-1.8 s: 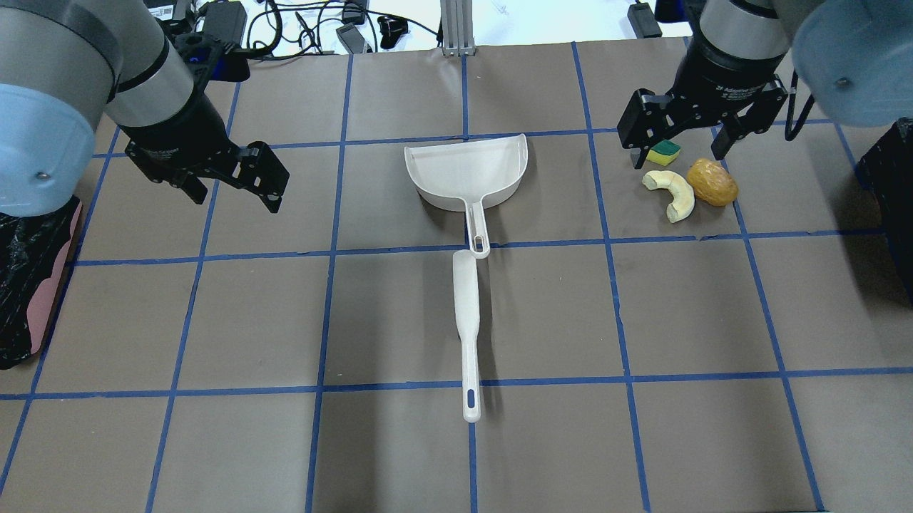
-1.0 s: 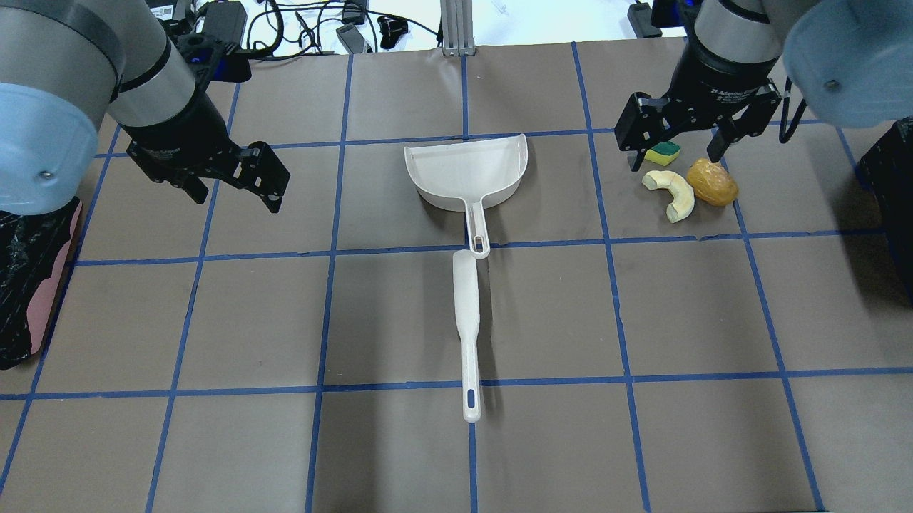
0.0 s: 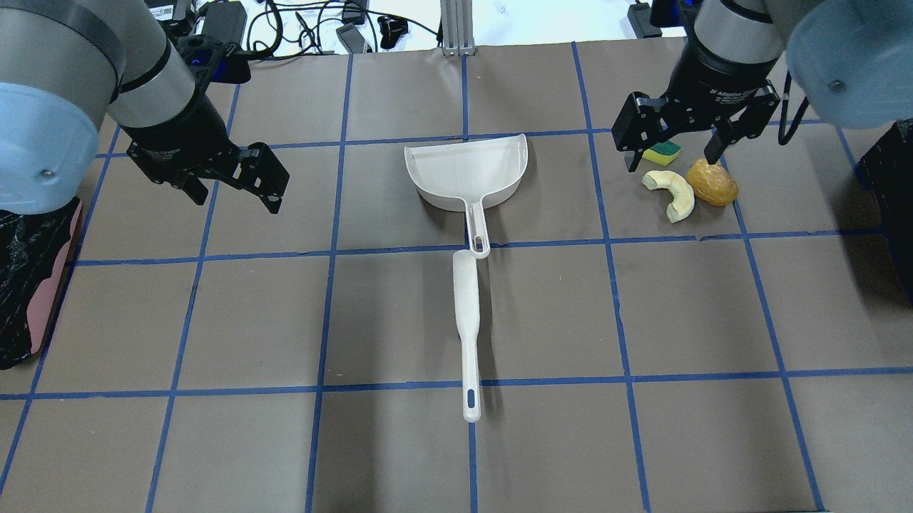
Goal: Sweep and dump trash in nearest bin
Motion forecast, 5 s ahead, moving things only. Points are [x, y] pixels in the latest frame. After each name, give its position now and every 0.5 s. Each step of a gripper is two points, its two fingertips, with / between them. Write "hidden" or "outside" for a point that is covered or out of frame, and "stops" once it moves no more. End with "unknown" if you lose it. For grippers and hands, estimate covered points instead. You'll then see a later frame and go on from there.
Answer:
robot's left gripper: [206, 200]/[274, 207] [207, 199]/[275, 206] [213, 214]/[281, 221] [231, 271]/[297, 278] [280, 319]/[343, 330] [333, 349]/[396, 361] [369, 373]/[433, 385] [404, 375]/[467, 386] [431, 385]/[491, 395] [442, 400]/[497, 410] [450, 399]/[494, 408]
robot's right gripper: [633, 166]/[706, 159] [631, 167]/[705, 160] [562, 173]/[631, 166] [529, 168]/[588, 160] [515, 160]/[569, 153] [499, 173]/[552, 164] [467, 202]/[518, 189] [456, 236]/[505, 220] [460, 249]/[504, 235] [465, 253]/[501, 242] [468, 251]/[495, 243]

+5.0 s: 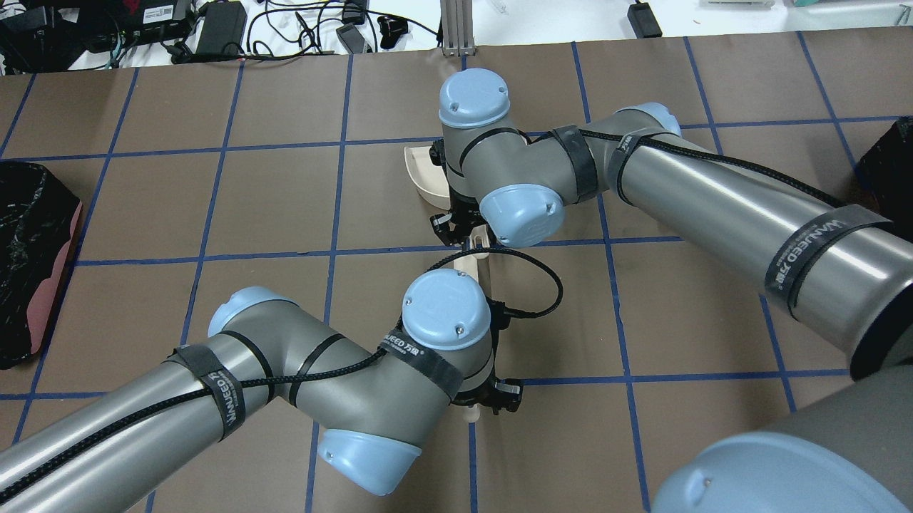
white dustpan: [468, 182] [468, 182] [452, 187] [453, 169] [517, 127] [609, 97] [669, 89] [741, 124] [815, 162] [810, 165] [805, 168]
white brush: [468, 332] [468, 332] [468, 332] [480, 328] [465, 301] [441, 253] [437, 221] [463, 174] [492, 126] [522, 125] [553, 125]
robot's left gripper: [450, 400]/[494, 408] [453, 397]/[493, 404] [456, 394]/[490, 401] [460, 391]/[478, 395] [444, 371]/[462, 374] [426, 324]/[445, 325] [438, 280]/[456, 279] [467, 227]/[484, 224] [492, 200]/[508, 196] [518, 189]/[534, 184] [553, 182]/[568, 176]
robot's right gripper: [468, 252]/[495, 243] [467, 248]/[495, 239] [471, 248]/[492, 242] [483, 225]/[502, 219] [555, 182]/[574, 175] [670, 152]/[689, 143] [779, 138]/[794, 125] [879, 154]/[887, 137] outside outside outside

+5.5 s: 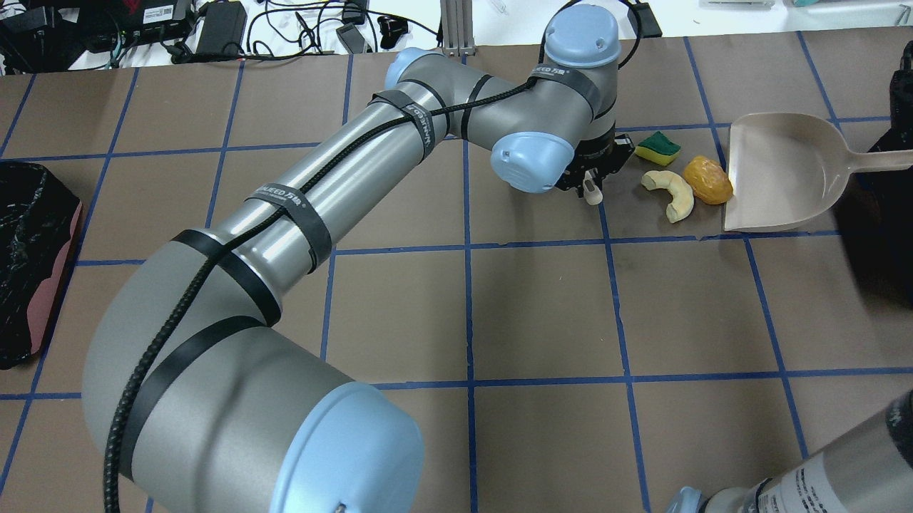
white dustpan: [799, 171] [795, 174] [791, 177] [787, 179] [784, 180] [783, 180] stops
white brush: [585, 125] [611, 148] [638, 171] [669, 185] [708, 198] [758, 208] [772, 199] [745, 167] [701, 157] [654, 153] [650, 149]
green and yellow sponge: [658, 148] hidden hidden hidden hidden hidden [719, 165] hidden hidden [712, 165] [713, 165]
pale yellow curved food piece: [672, 194] [673, 195] [675, 197] hidden hidden hidden hidden hidden hidden [735, 211] [735, 211]
golden brown bread roll: [708, 180] [707, 180] [706, 181] hidden hidden hidden [756, 157] hidden hidden [756, 160] [756, 160]
robot's left gripper: [579, 191]/[594, 186] [616, 207]/[631, 202] [657, 232]/[673, 226] [683, 255]/[699, 250] [723, 247]/[739, 241] [783, 268]/[801, 261] [835, 276]/[856, 268] [772, 236]/[791, 229] [662, 200]/[679, 198] [616, 204]/[631, 206] [639, 213]/[655, 214]
robot's right gripper: outside [912, 172]/[911, 154] [908, 176]/[907, 159] [903, 182]/[902, 165] [902, 183]/[902, 166] [901, 186]/[901, 169] [901, 186]/[901, 169] [899, 189]/[899, 172] [891, 191]/[891, 174] stops

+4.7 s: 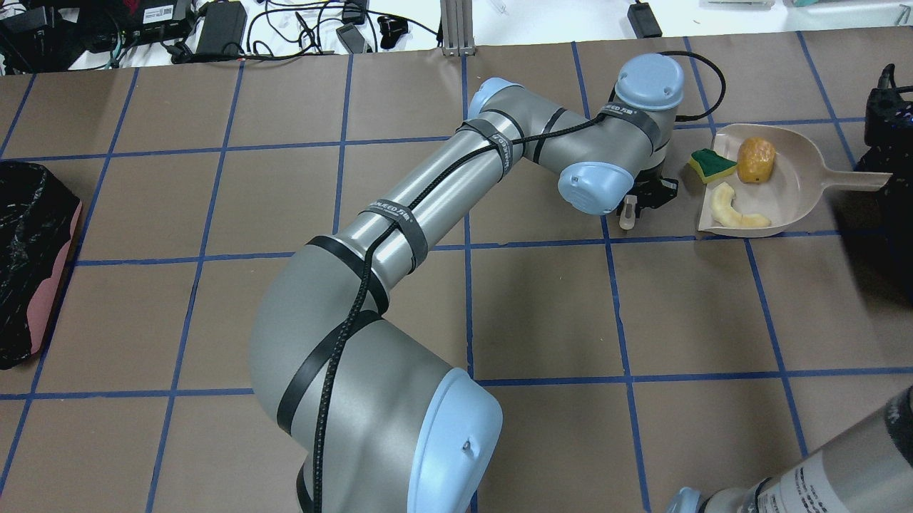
white dustpan: [776, 180] [776, 180] [776, 180] [773, 180] [769, 181] [767, 181] [759, 172] [750, 151] [744, 124] [737, 96] [749, 76]
white brush: [635, 151] [661, 147] [671, 144] [685, 151] [700, 160] [719, 165] [716, 152] [662, 140] [585, 131] [509, 123] [472, 168]
green and yellow sponge: [712, 165] [713, 165] [714, 164] hidden hidden hidden hidden hidden hidden [729, 101] [744, 90]
pale yellow curved food piece: [735, 211] [735, 211] [735, 211] [734, 210] [732, 210] hidden [712, 198] [711, 179] [710, 150] [708, 120] [722, 97]
golden brown bread roll: [756, 160] [756, 160] [756, 160] [756, 160] [756, 160] [760, 160] [756, 148] [752, 127] [749, 102] [747, 77] [763, 55]
robot's left gripper: [618, 210]/[633, 212] [652, 209]/[669, 210] [663, 203]/[679, 203] [669, 202]/[685, 202] [691, 212]/[707, 211] [726, 228]/[744, 226] [724, 219]/[742, 218] [716, 179]/[736, 176] [650, 148]/[671, 144] [504, 165]/[522, 162] [449, 264]/[468, 263]
robot's right gripper: [890, 192]/[891, 175] [891, 192]/[892, 175] [890, 192]/[892, 175] [890, 192]/[891, 175] [881, 194]/[882, 177] [880, 194]/[881, 178] [870, 188]/[871, 171] [860, 187]/[861, 170] [844, 181]/[846, 165] [826, 157]/[830, 141] [828, 134]/[833, 118]

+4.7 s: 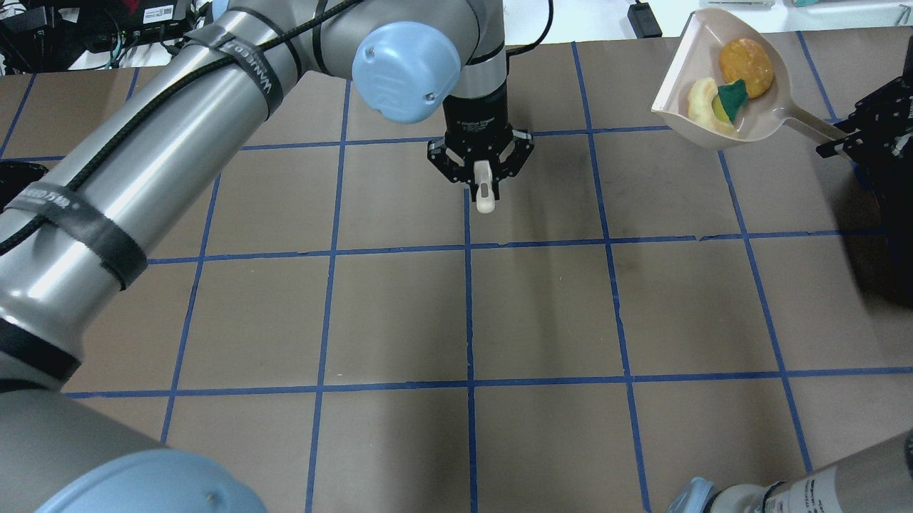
white dustpan: [735, 86] [759, 69] [785, 56] [842, 93] [902, 143] hidden hidden hidden hidden hidden hidden
white brush: [478, 120] [468, 201] [458, 278] [464, 299] [467, 309] [469, 319] [472, 330] [474, 339] stops
green and yellow sponge: [729, 101] [755, 83] [782, 68] [842, 110] [912, 154] hidden hidden hidden hidden hidden hidden
pale yellow curved food piece: [708, 108] [732, 89] [758, 74] [820, 124] [892, 174] hidden hidden hidden hidden hidden hidden
golden brown bread roll: [746, 67] [773, 48] [802, 32] [855, 72] [912, 111] hidden hidden hidden hidden hidden hidden
robot's left gripper: [475, 200]/[493, 198] [439, 300]/[458, 299] [444, 356]/[463, 357] [450, 372]/[468, 372] [451, 380]/[469, 381] [451, 387]/[469, 389] [446, 392]/[469, 394] [435, 371]/[490, 376] [407, 278]/[472, 279] [341, 223]/[405, 220] [290, 185]/[356, 191]
robot's right gripper: [824, 146]/[829, 130] [834, 125]/[840, 110] [876, 121]/[882, 104] outside outside outside outside outside outside outside outside

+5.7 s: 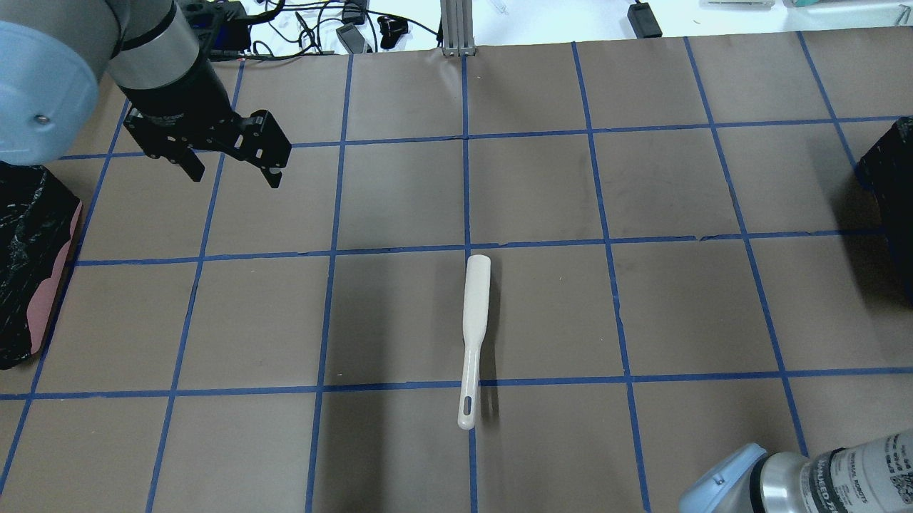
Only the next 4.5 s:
white dustpan: hidden hidden hidden hidden hidden [879, 60] [788, 60] [668, 60] [558, 81] [483, 126]
robot's left gripper: [203, 176]/[275, 181] [186, 183]/[257, 187] [172, 179]/[244, 183] [171, 179]/[243, 182] [170, 177]/[243, 181] [169, 177]/[242, 180] [165, 177]/[239, 181] [164, 178]/[237, 183] stops
robot's right gripper: outside outside outside outside outside outside outside [744, 87]/[763, 75] [579, 137]/[600, 133] [476, 186]/[496, 184]

